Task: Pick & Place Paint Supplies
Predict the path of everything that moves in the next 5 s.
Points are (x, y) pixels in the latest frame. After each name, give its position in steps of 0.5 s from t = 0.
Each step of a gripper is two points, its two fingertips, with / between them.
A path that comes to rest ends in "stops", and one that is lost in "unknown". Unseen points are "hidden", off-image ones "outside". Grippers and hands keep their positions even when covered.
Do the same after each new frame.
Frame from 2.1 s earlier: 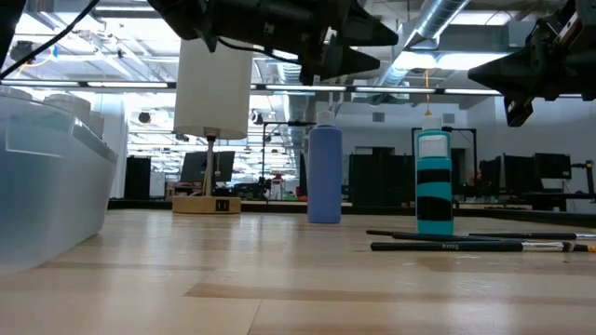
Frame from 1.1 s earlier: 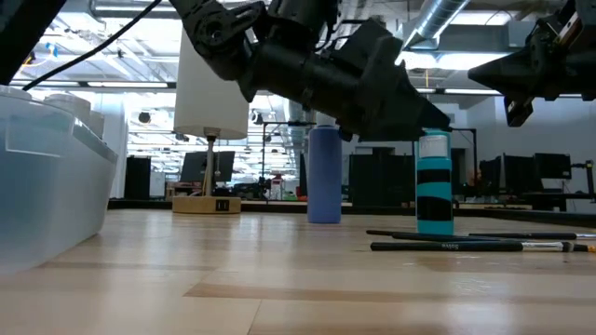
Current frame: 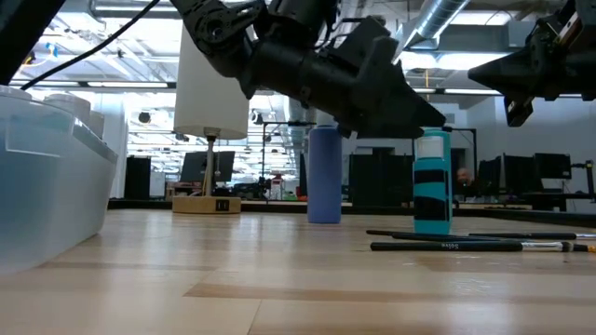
small teal bottle with black stripes: (431, 185) (431, 185) (431, 185) (431, 185) (431, 185) (410, 98) hidden hidden (0, 29) (1, 72) (1, 115)
robot's left gripper: (428, 122)/(447, 112) (432, 122)/(449, 112) (430, 133)/(447, 127) (433, 136)/(446, 132) (437, 134)/(442, 132) (425, 56)/(428, 50) outside outside outside outside (62, 37)/(20, 22)

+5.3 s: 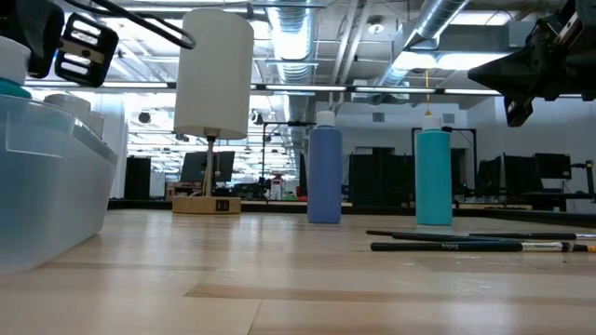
small teal bottle with black stripes: (2, 141) (9, 162) stops
blue paint bottle: (325, 168) (325, 168) (325, 168) (325, 168) (325, 168) (325, 168) (325, 168) (325, 168) (326, 168) (325, 137) (246, 47)
robot's left gripper: (62, 37)/(19, 22) (70, 46)/(6, 24) (121, 9)/outside outside (288, 23)/(291, 15) (334, 74)/(345, 68) (330, 107)/(342, 103) (328, 116)/(337, 111) (332, 115)/(335, 113) (335, 93)/(337, 91) outside

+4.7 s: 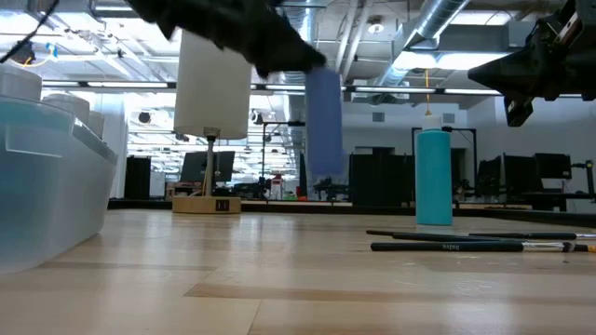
blue paint bottle: (324, 115) (194, 2) (40, 0) (21, 49) (33, 74) (32, 82) (32, 97) (32, 112) (7, 116) stops
robot's left gripper: (328, 53)/(329, 49) outside outside outside outside outside outside outside outside outside (343, 30)/(353, 17)

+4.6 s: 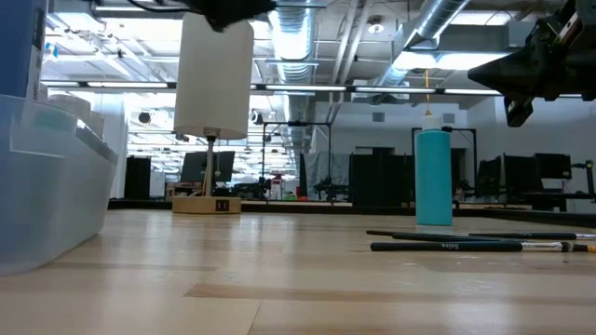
tall teal paint bottle: (433, 171) (433, 171) (433, 171) (433, 171) (433, 171) (433, 171) (433, 171) (433, 171) (433, 171) (432, 171) (391, 67)
robot's left gripper: outside (357, 36)/(369, 24) (390, 61)/(407, 53) (411, 76)/(428, 70) (426, 94)/(444, 89) (425, 104)/(441, 99) (426, 106)/(442, 98) (430, 120)/(446, 114) (435, 121)/(444, 117) (438, 116)/(442, 115) (396, 6)/(399, 1)

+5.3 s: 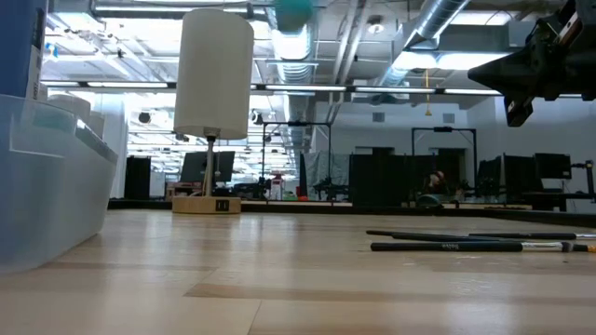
blue paint bottle: (4, 116) (4, 116) (4, 116) (5, 116) (10, 116) (12, 116) (17, 116) (21, 116) (25, 116) stops

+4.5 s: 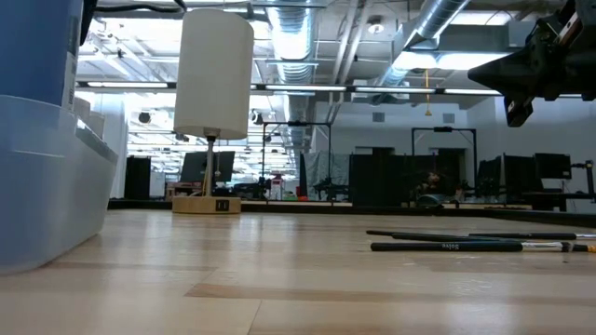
robot's right gripper: (470, 74)/(469, 75) (470, 74)/(469, 75) (469, 74)/(469, 75) (470, 74)/(469, 75) (470, 74)/(469, 75) (470, 74)/(469, 75) (471, 44)/(471, 45) (473, 21)/(471, 32) (466, 39)/(475, 57) (553, 121)/(593, 118) (579, 157)/outside

